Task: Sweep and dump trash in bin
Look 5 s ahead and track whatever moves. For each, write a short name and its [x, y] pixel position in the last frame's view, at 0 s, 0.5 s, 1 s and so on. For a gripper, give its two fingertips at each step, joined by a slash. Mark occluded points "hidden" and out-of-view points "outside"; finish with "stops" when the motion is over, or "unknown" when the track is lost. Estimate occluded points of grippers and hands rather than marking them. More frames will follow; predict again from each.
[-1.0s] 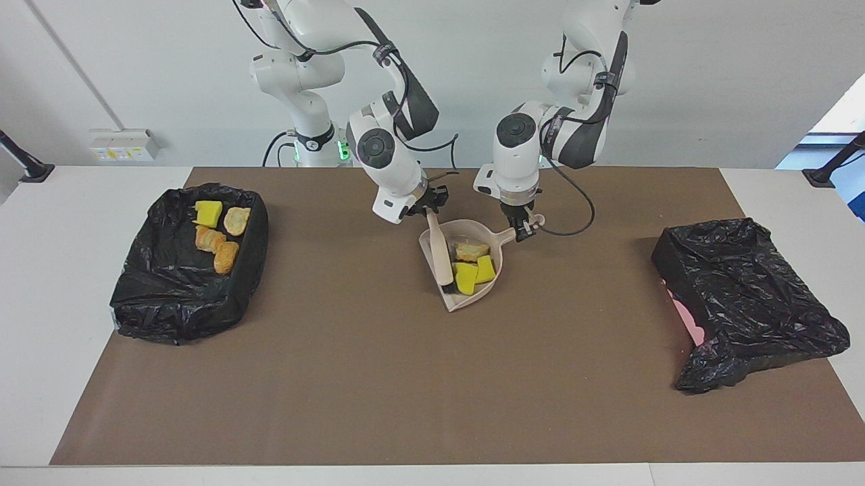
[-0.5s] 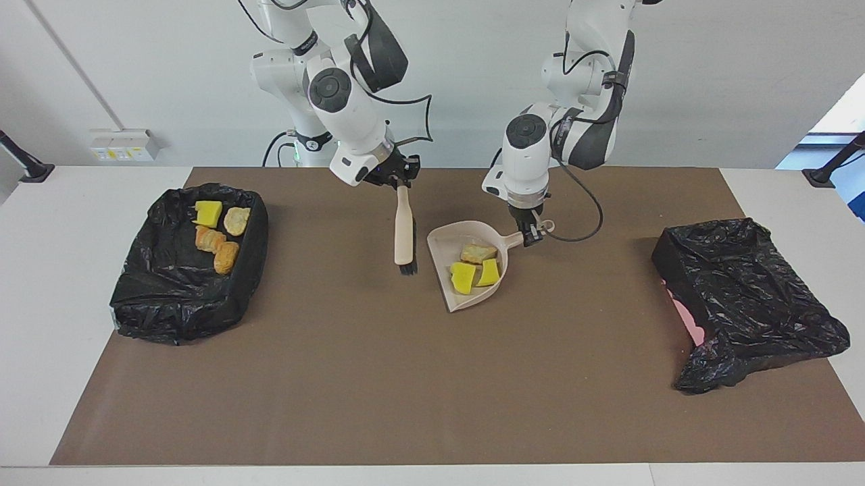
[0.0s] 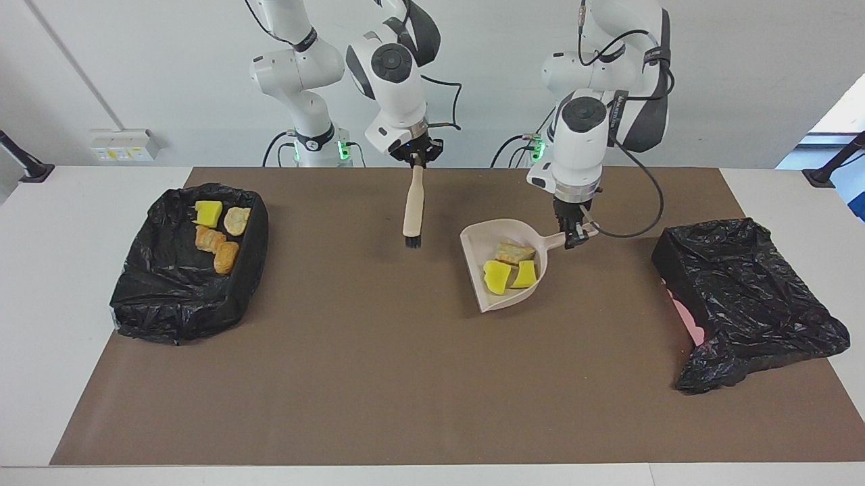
beige hand brush: [414, 201] [433, 194] stops
beige dustpan: [504, 262] [583, 252] [688, 243] [765, 243] [801, 246] [805, 240] [805, 230] [782, 234] [712, 259] [628, 286] [543, 305]
yellow and green sponge: [496, 277] [576, 265] [686, 255] [763, 254] [785, 260] [755, 267] [729, 274] [729, 274] hidden [729, 274] [729, 274]
yellow sponge: [523, 274] [606, 264] [717, 251] [797, 247] [821, 251] [787, 252] [772, 249] [743, 256] hidden [735, 258] [735, 258]
piece of bread: [514, 252] [590, 243] [686, 232] [760, 229] [787, 233] [745, 238] [701, 246] [701, 246] hidden [701, 246] [701, 246]
robot's left gripper: [565, 237]/[570, 247] [646, 227]/[653, 238] [739, 208]/[751, 217] [829, 200]/[844, 208] outside outside outside outside [762, 201]/[777, 210] [643, 222]/[658, 227] [537, 247]/[551, 248]
robot's right gripper: [414, 166]/[424, 166] [427, 164]/[436, 163] [430, 171]/[438, 171] [428, 174]/[439, 174] [419, 188]/[452, 187] [370, 217]/[406, 221] [342, 210]/[382, 216] [287, 195]/[333, 199] [200, 160]/[250, 162] [184, 149]/[233, 153] [183, 149]/[232, 153]

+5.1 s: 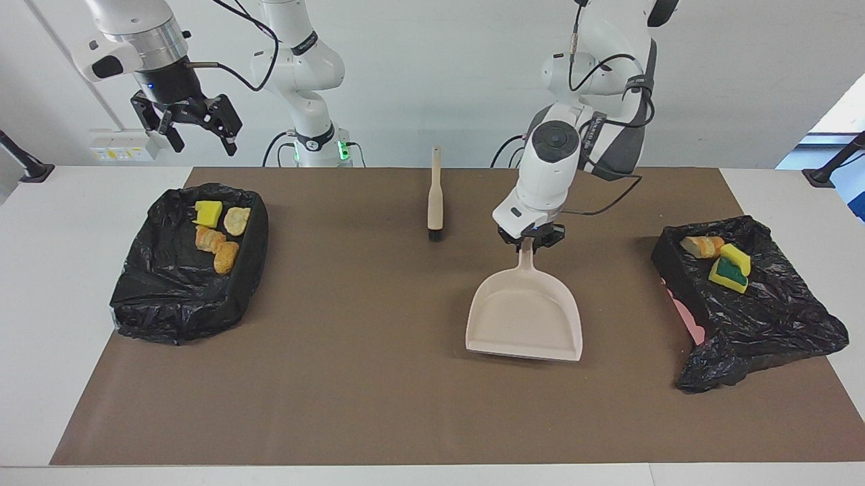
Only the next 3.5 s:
beige dustpan: [524, 309] [469, 313] [445, 329] stops
robot's left gripper: [519, 250]/[532, 251] [459, 253]/[472, 254] [438, 273]/[451, 273] [427, 271]/[461, 273] [461, 250]/[503, 249] [558, 202]/[605, 198] [647, 163]/[699, 164] [675, 152]/[727, 155]

